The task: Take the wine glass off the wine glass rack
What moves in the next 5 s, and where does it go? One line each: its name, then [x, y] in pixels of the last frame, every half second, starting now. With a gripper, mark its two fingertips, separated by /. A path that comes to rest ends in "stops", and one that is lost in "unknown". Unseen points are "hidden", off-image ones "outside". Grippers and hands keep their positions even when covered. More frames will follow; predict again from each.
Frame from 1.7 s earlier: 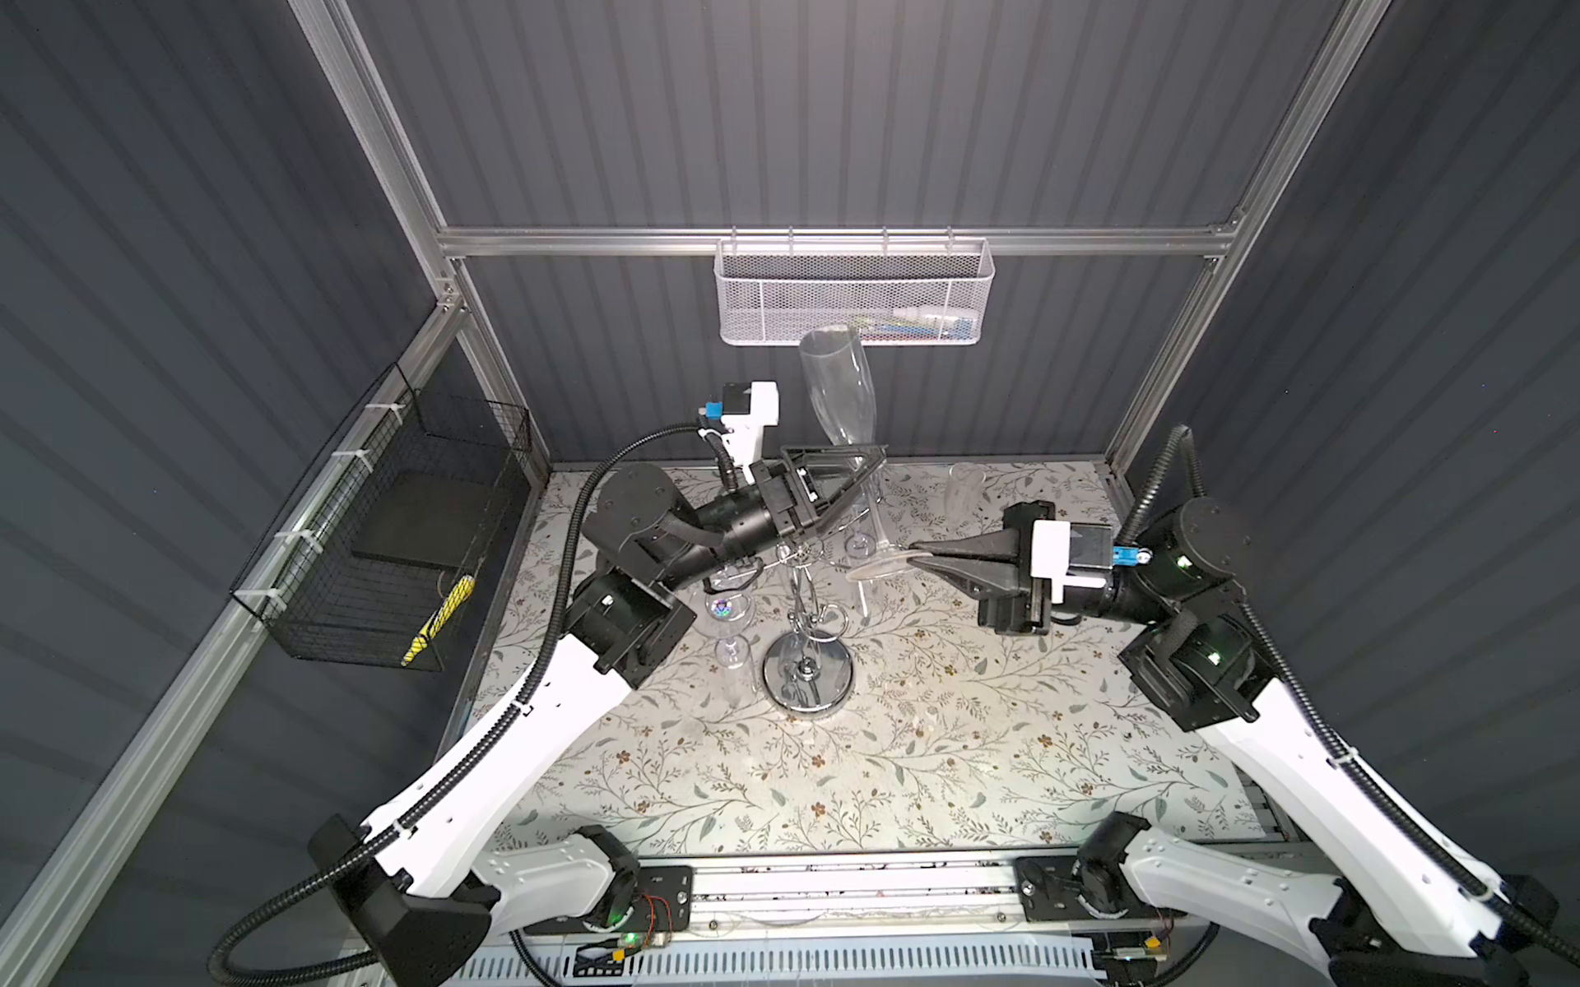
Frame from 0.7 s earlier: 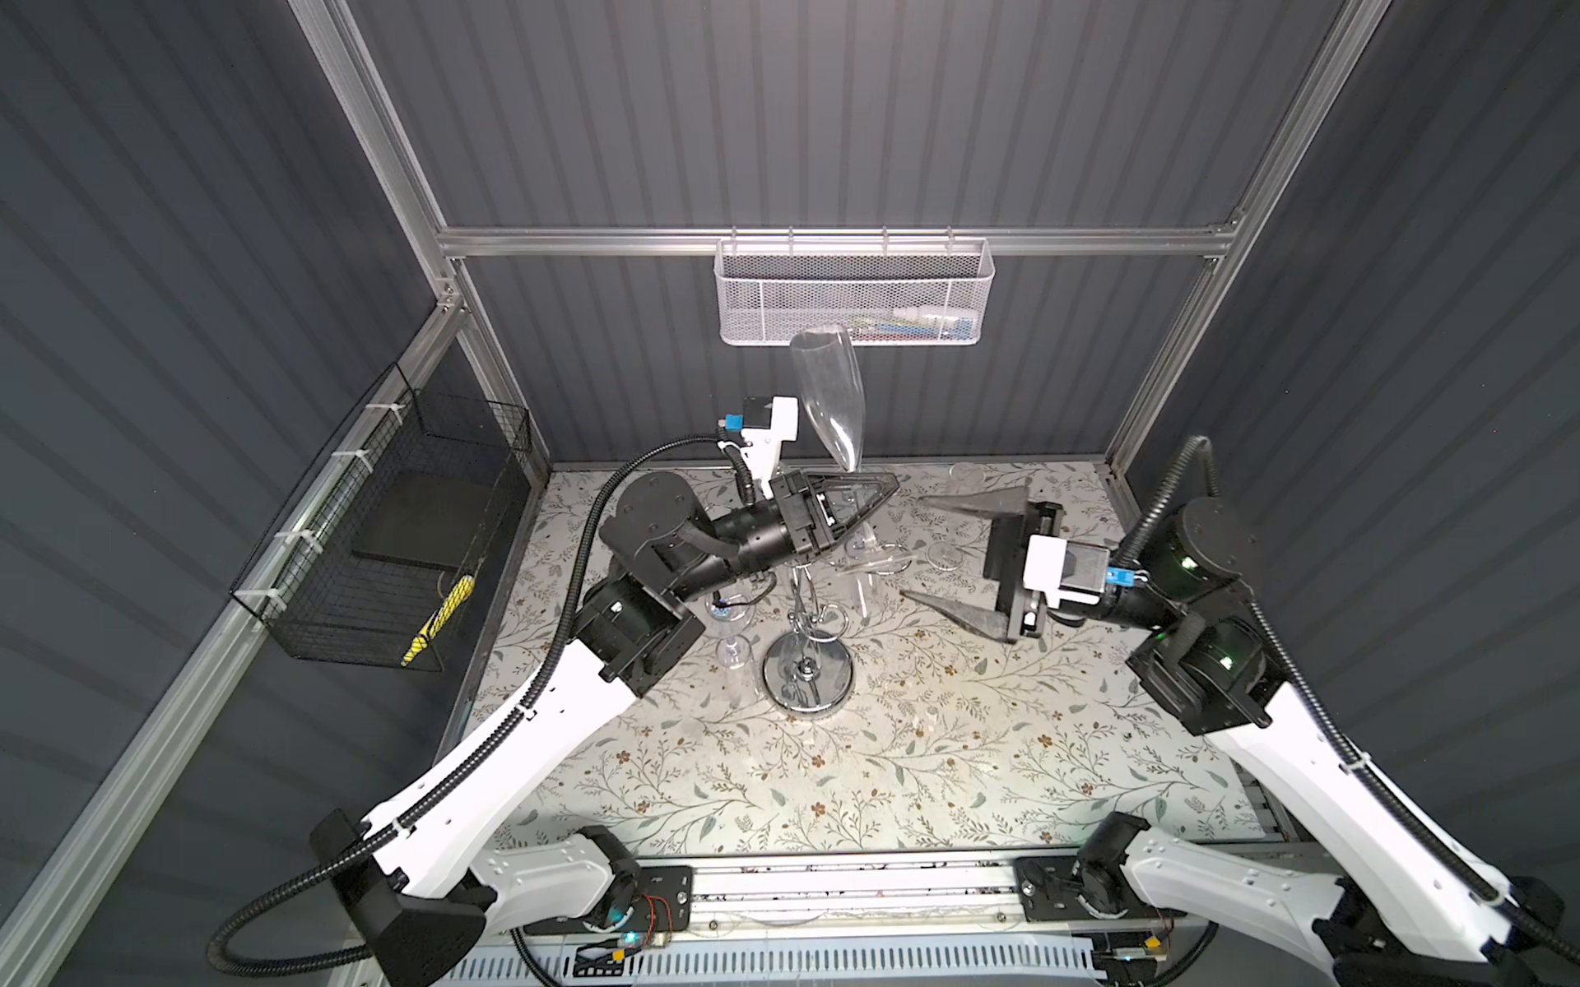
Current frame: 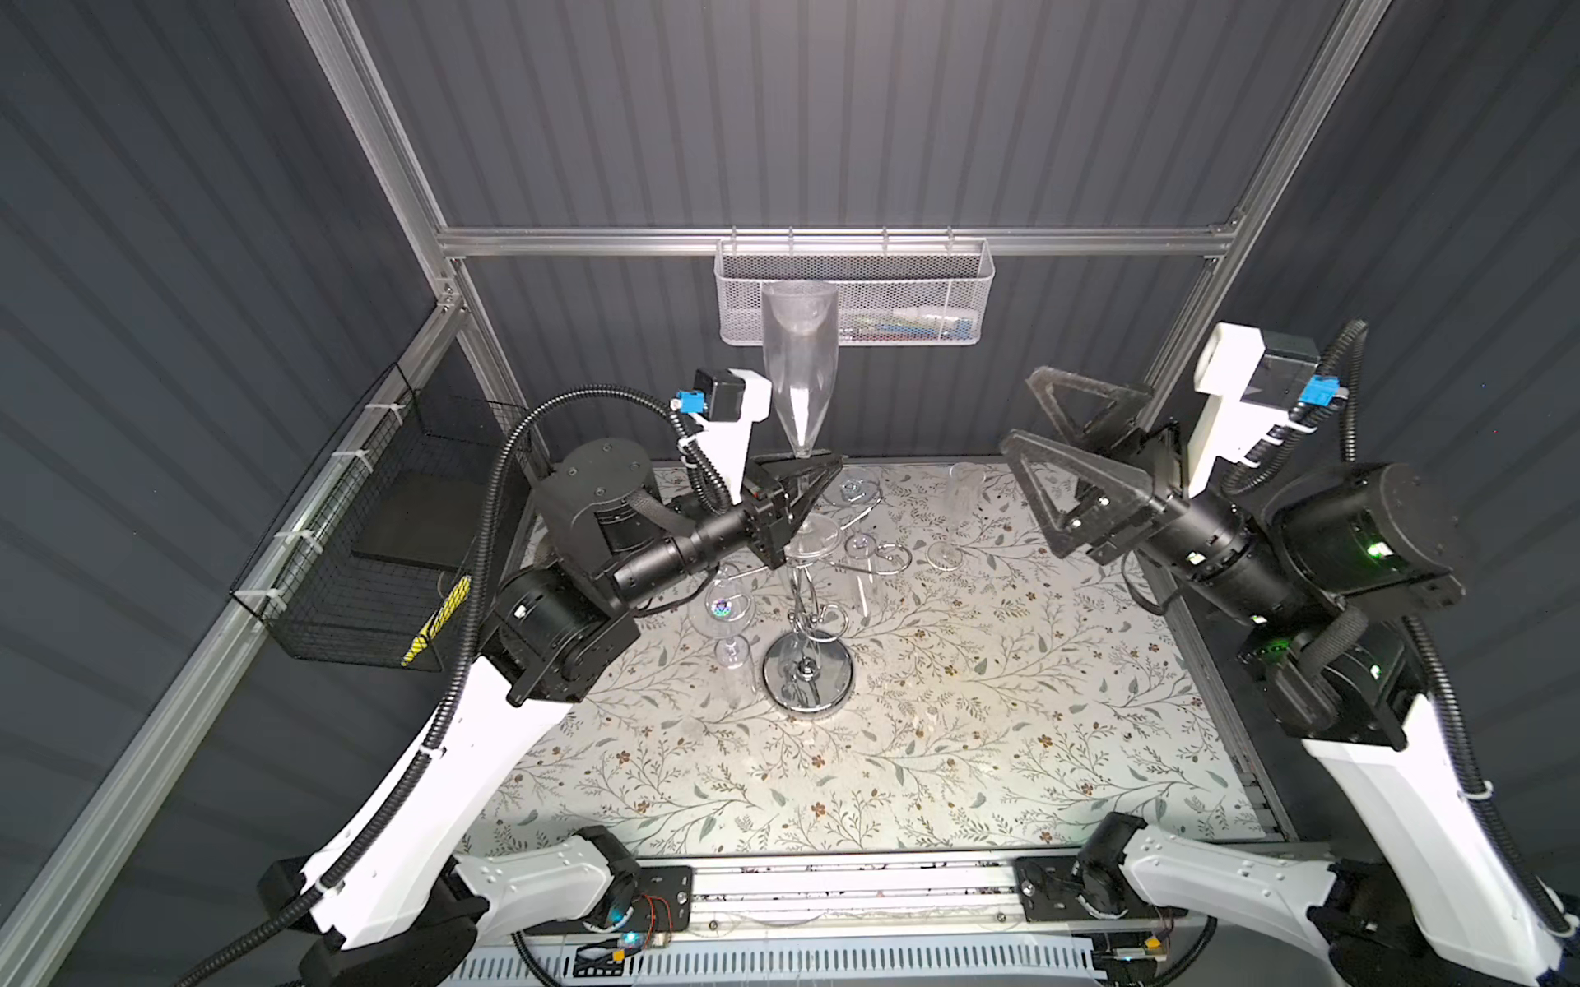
clear tulip-shaped wine glass: [802, 402] [824, 417] [830, 424] [832, 424] [836, 424] [837, 424] [839, 424] [874, 411] [978, 402] [1021, 469] [974, 540]
robot's left gripper: [833, 457]/[839, 462] [817, 463]/[824, 470] [817, 475]/[823, 482] [814, 473]/[821, 480] [816, 473]/[822, 480] [818, 475]/[824, 482] [818, 475]/[824, 482] [768, 451]/[822, 508] [684, 461]/[764, 530] [671, 489]/[751, 536] [659, 510]/[739, 544]
robot's right gripper: [1005, 442]/[1029, 377] [875, 474]/[906, 415] [820, 436]/[873, 385] [812, 416]/[870, 370] [810, 405]/[858, 366] [806, 393]/[842, 364] [808, 391]/[841, 364] [846, 377]/[882, 350] [964, 356]/[1007, 334] [998, 435]/[1041, 421] [956, 508]/[990, 499]

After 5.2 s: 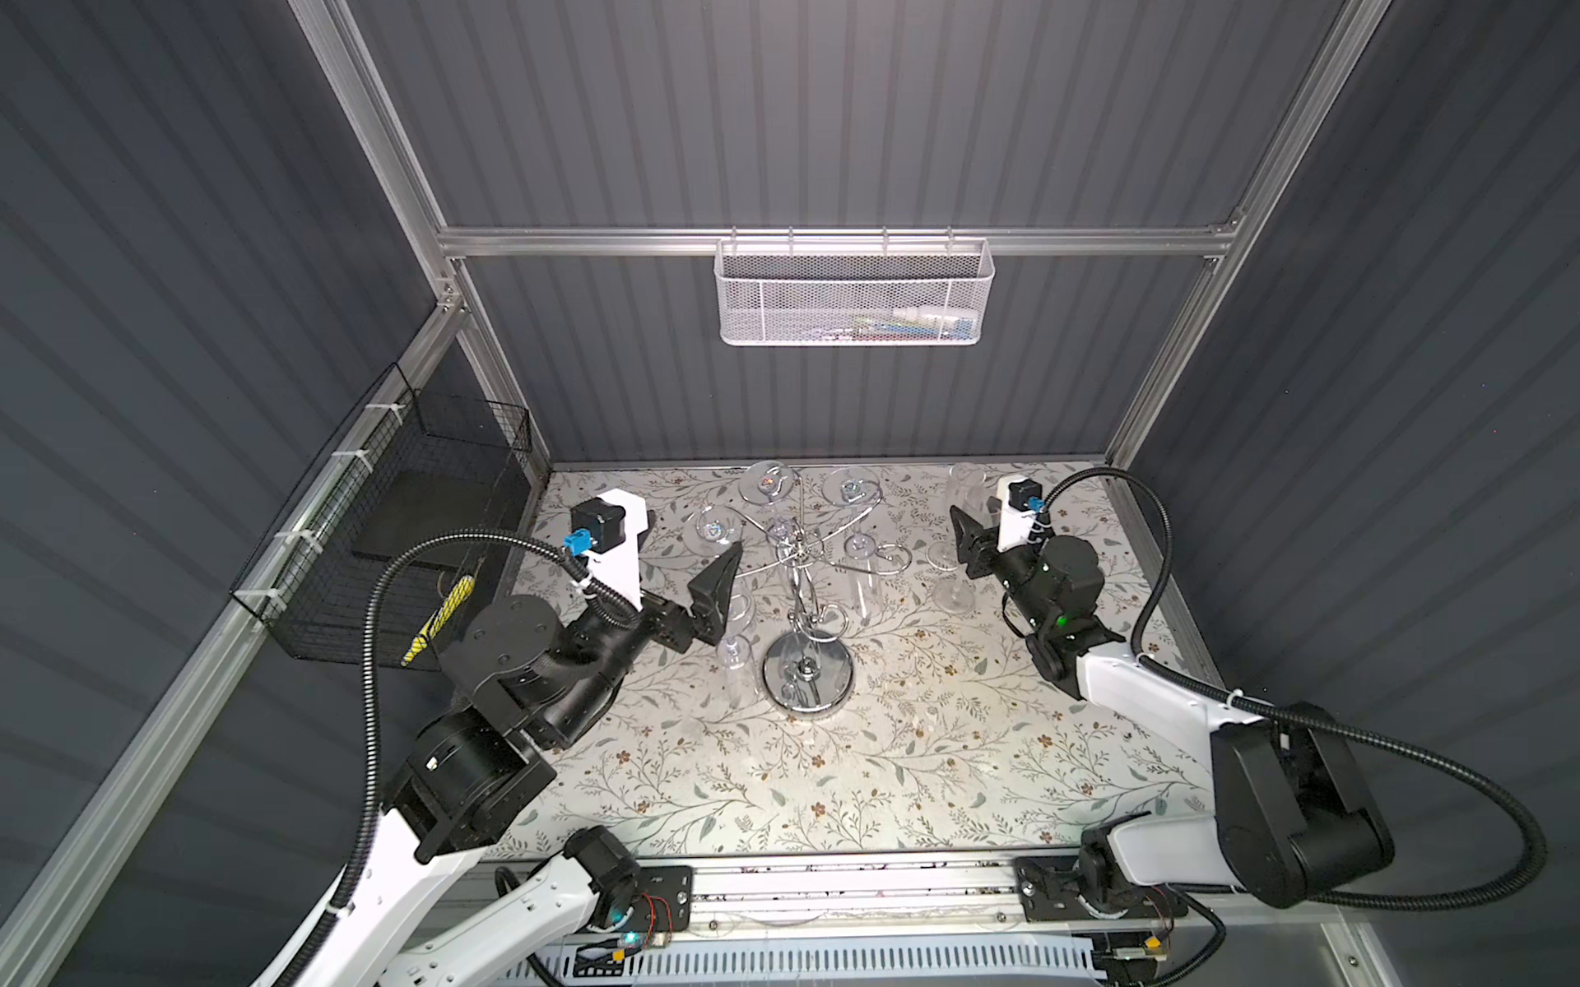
robot's left gripper: [663, 516]/[743, 547] [662, 516]/[741, 546] [659, 519]/[738, 548] [659, 521]/[738, 549] [656, 525]/[735, 553] [623, 548]/[704, 577] [589, 576]/[669, 601] [589, 593]/[669, 614] stops
robot's right gripper: [953, 508]/[987, 500] [947, 513]/[980, 506] [948, 520]/[982, 513] [943, 521]/[989, 513] [945, 517]/[1005, 505] [1013, 474]/[1084, 474] [972, 449]/[1012, 451] [887, 459]/[900, 474] [848, 456]/[856, 470] [846, 467]/[851, 475] [848, 471]/[850, 475]

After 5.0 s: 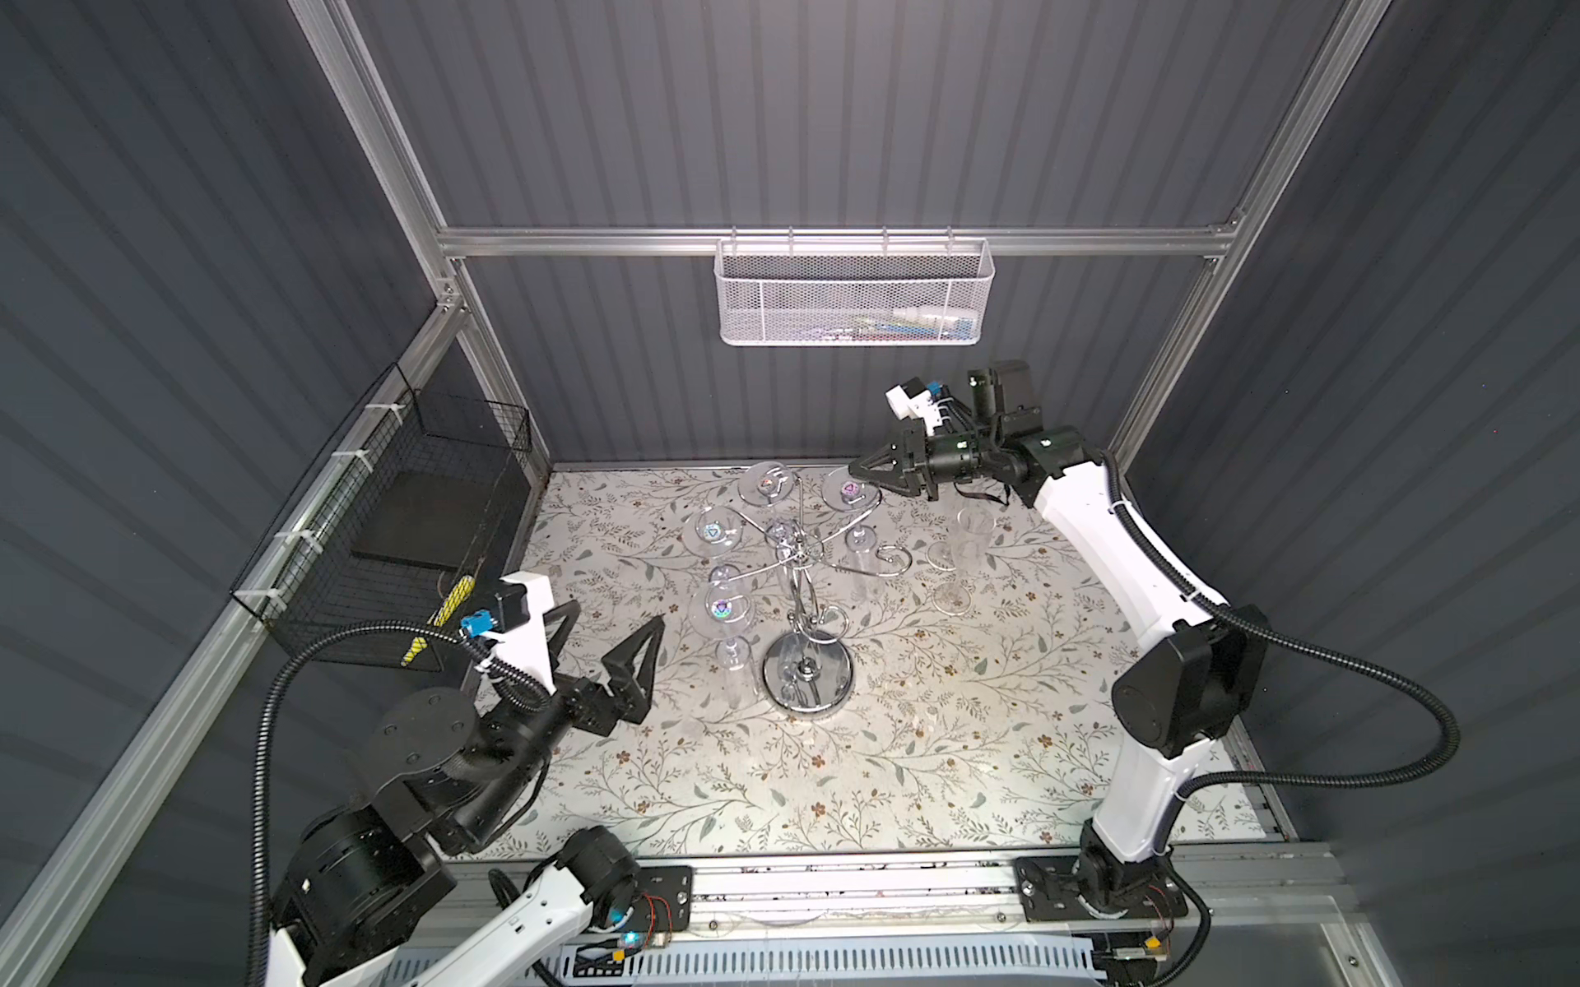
clear straight-sided flute glass: [857, 518] [858, 514] [859, 511] [864, 503] [871, 502] [870, 508] [845, 512] [827, 476] [858, 422] [900, 416] [897, 422]
robot's left gripper: [588, 604]/[665, 621] [588, 604]/[665, 620] [589, 605]/[665, 619] [584, 612]/[659, 625] [580, 617]/[655, 629] [579, 618]/[654, 629] [568, 624]/[642, 634] [556, 632]/[631, 640] [568, 622]/[637, 628] [709, 543]/[752, 536] [802, 513]/[815, 485]
robot's right gripper: [848, 471]/[850, 475] [847, 472]/[849, 475] [847, 464]/[848, 467] [857, 449]/[858, 452] [867, 455]/[868, 458] [865, 459]/[866, 462] [832, 467]/[834, 470] [811, 425]/[813, 428] [849, 386]/[851, 389] [919, 396]/[920, 394] [925, 475]/[925, 469]

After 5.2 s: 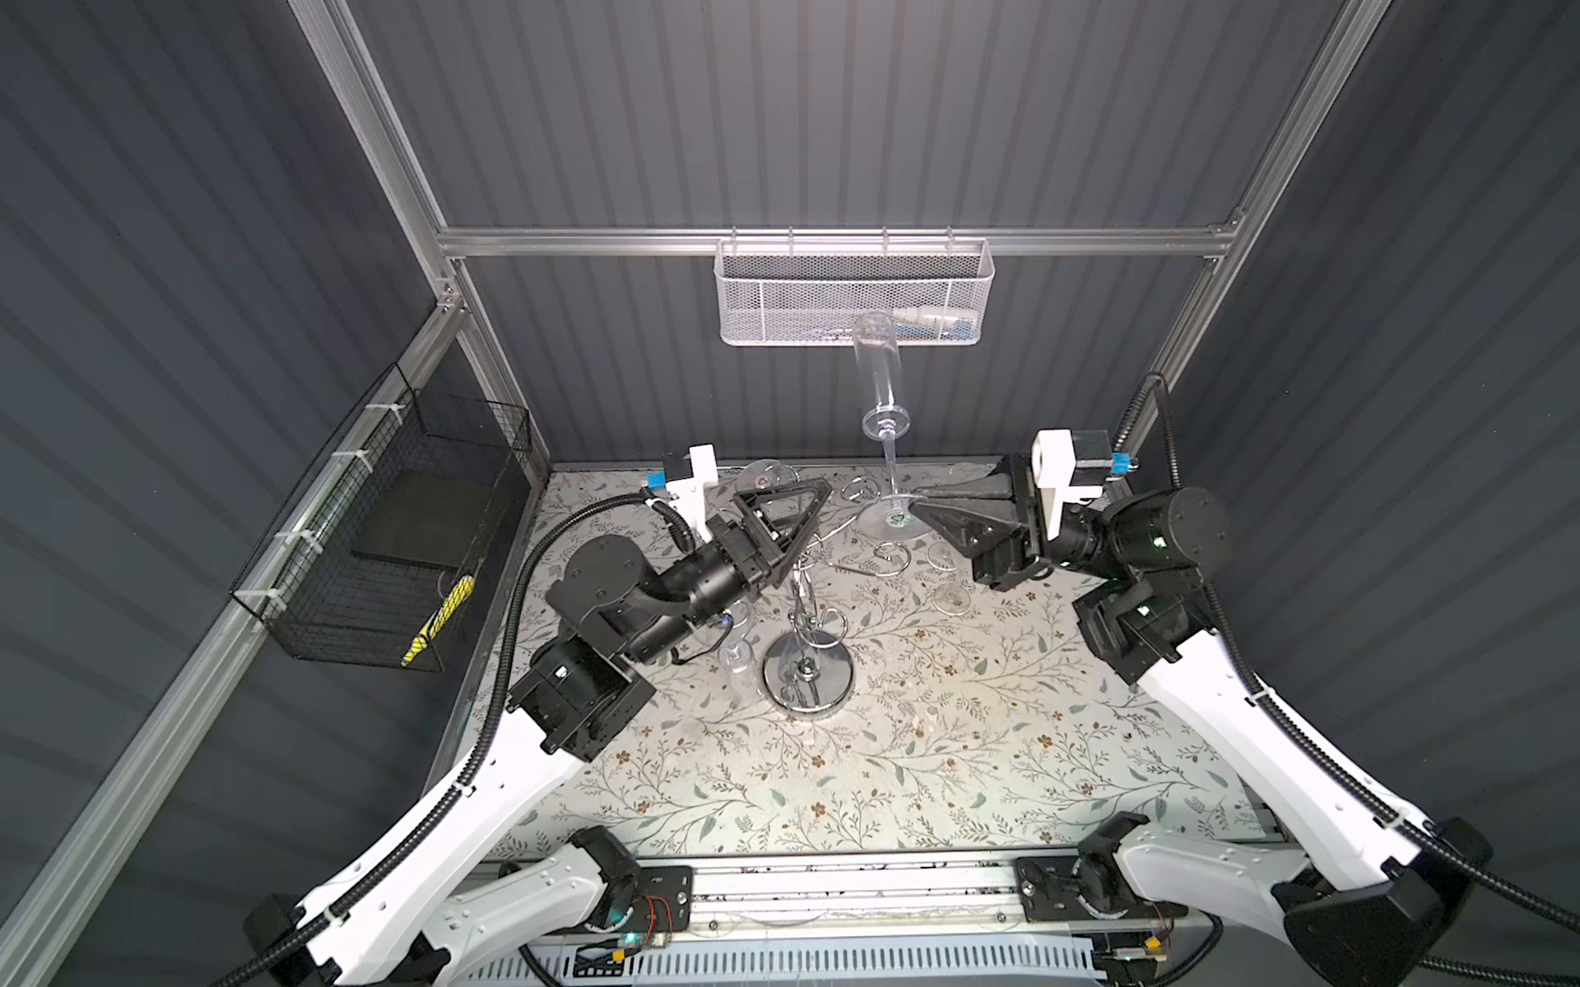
clear straight-sided flute glass: [886, 419] [837, 432] [825, 437] [818, 435] [807, 421] [804, 416] [812, 419] [814, 426] [819, 426] stops
robot's left gripper: [819, 516]/[828, 488] [849, 511]/[851, 493] [855, 511]/[856, 504] [857, 509]/[857, 507] [849, 521]/[850, 520] [781, 478]/[785, 481] [782, 500]/[786, 504] [779, 508]/[783, 512] [779, 511]/[783, 515] [778, 512]/[782, 516] [754, 499]/[785, 525]
robot's right gripper: [913, 506]/[913, 499] [879, 550]/[878, 541] [868, 563]/[866, 555] [864, 574]/[863, 565] [892, 620]/[893, 504] [940, 443]/[967, 394] [832, 442]/[860, 404] [810, 418]/[835, 386] [806, 399]/[821, 381] stops

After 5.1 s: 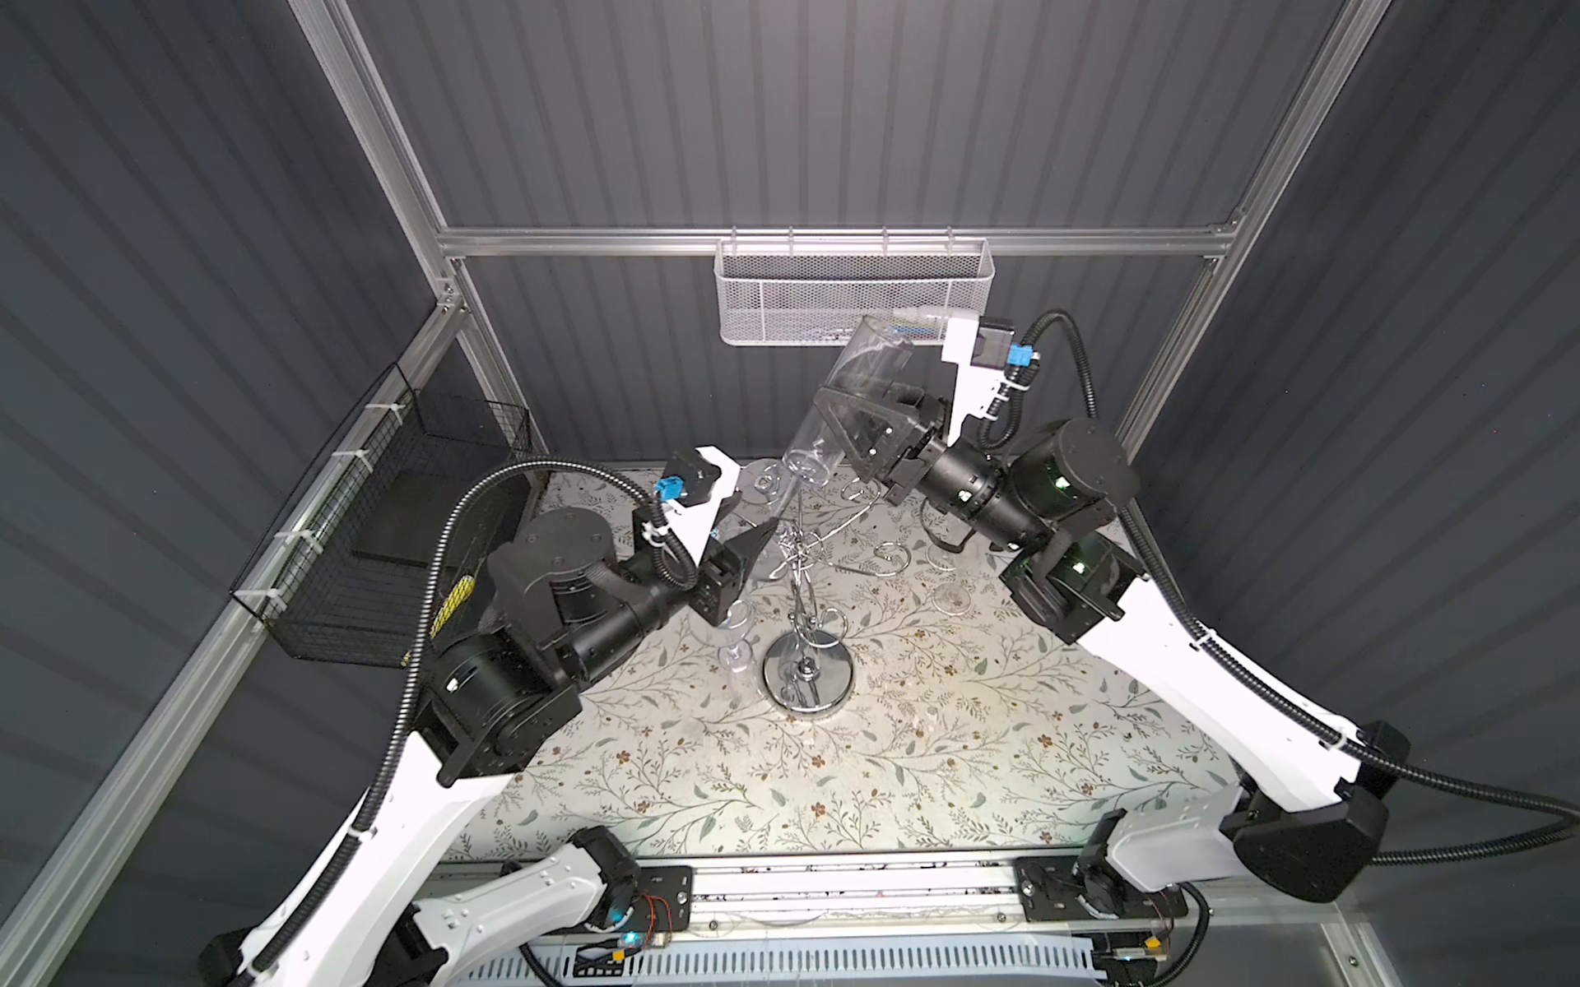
clear straight-sided flute glass: [832, 424] [895, 452] [957, 479] [1020, 506] [985, 565] [954, 575] [930, 573] [914, 567] stops
robot's left gripper: [744, 497]/[776, 522] [675, 498]/[709, 519] [653, 511]/[686, 529] [652, 517]/[684, 534] [655, 527]/[685, 542] [665, 537]/[694, 550] [670, 538]/[699, 551] [678, 536]/[707, 549] [678, 537]/[707, 550] [673, 539]/[702, 551] [660, 540]/[691, 553]
robot's right gripper: [820, 393]/[832, 376] [928, 347]/[946, 329] [1033, 377]/[1063, 352] [1001, 478]/[1032, 460] [958, 532]/[986, 517] [930, 546]/[955, 533] [911, 547]/[935, 535] [890, 542]/[913, 529] [882, 544]/[921, 521] [879, 549]/[930, 520] [892, 533]/[947, 502]

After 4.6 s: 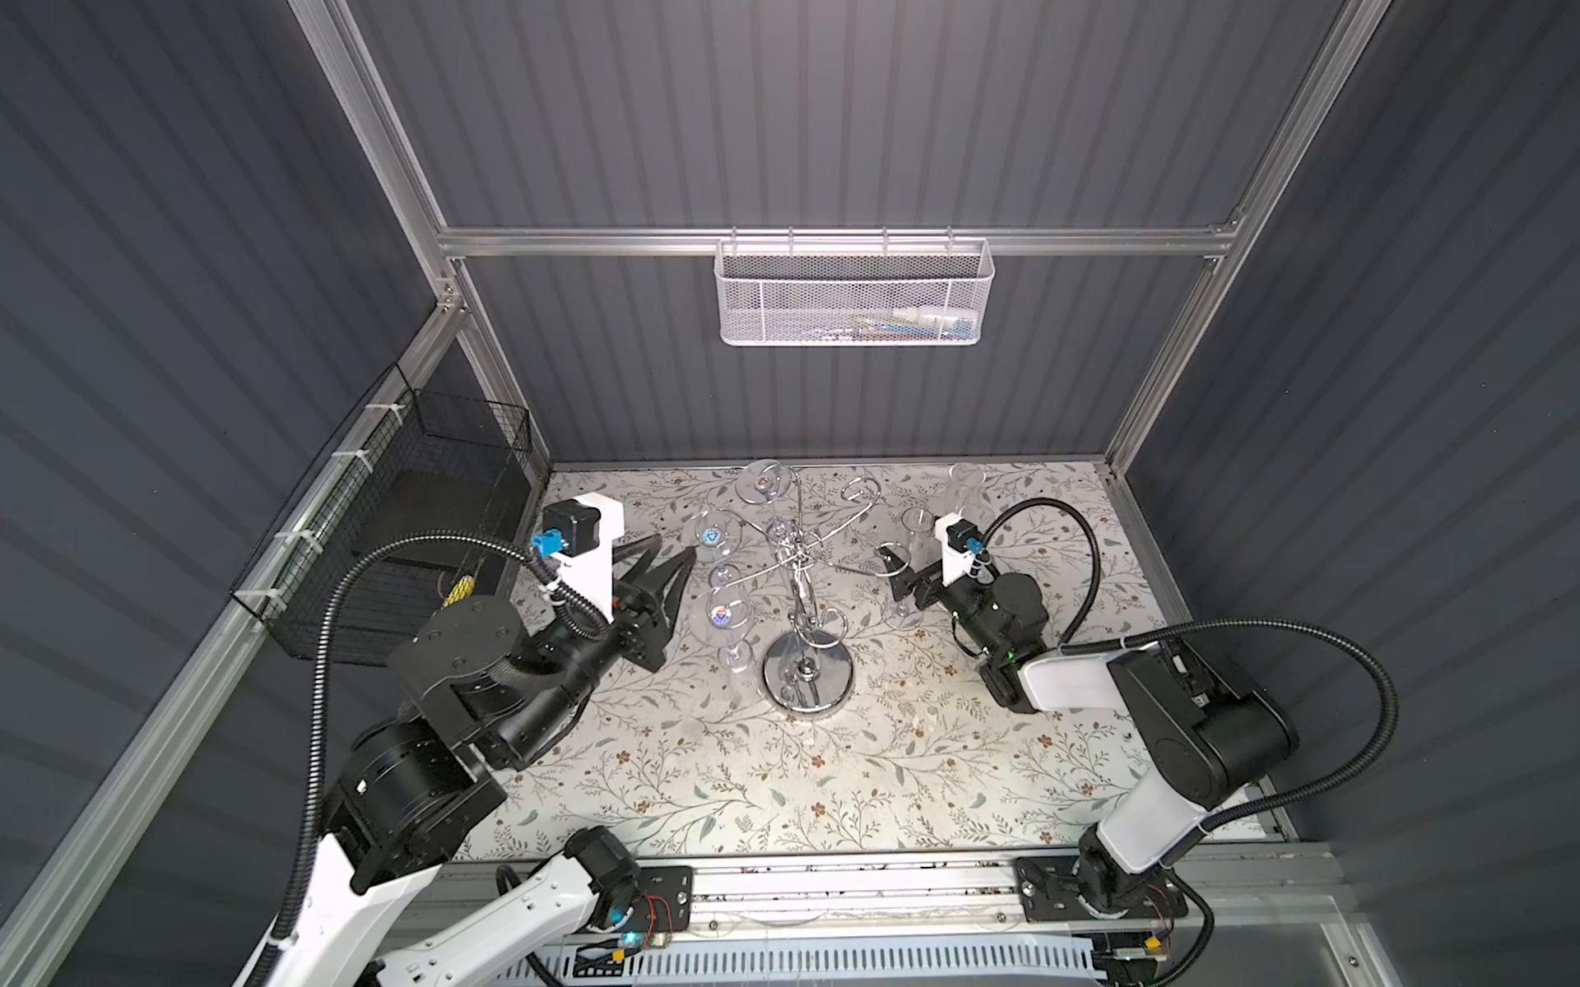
robot's left gripper: [669, 539]/[699, 552] [658, 540]/[690, 554] [615, 562]/[651, 574] [648, 624]/[686, 631] [682, 671]/[700, 661] [719, 642]/[724, 628] [716, 641]/[718, 632] [716, 639]/[717, 633] [714, 636]/[714, 634] [712, 634]/[712, 632] [707, 619]/[707, 617]
robot's right gripper: [880, 548]/[931, 519] [898, 528]/[955, 496] [1023, 484]/[1098, 471] [1035, 547]/[1090, 543] [1000, 587]/[1042, 595] [995, 594]/[1032, 606] stops

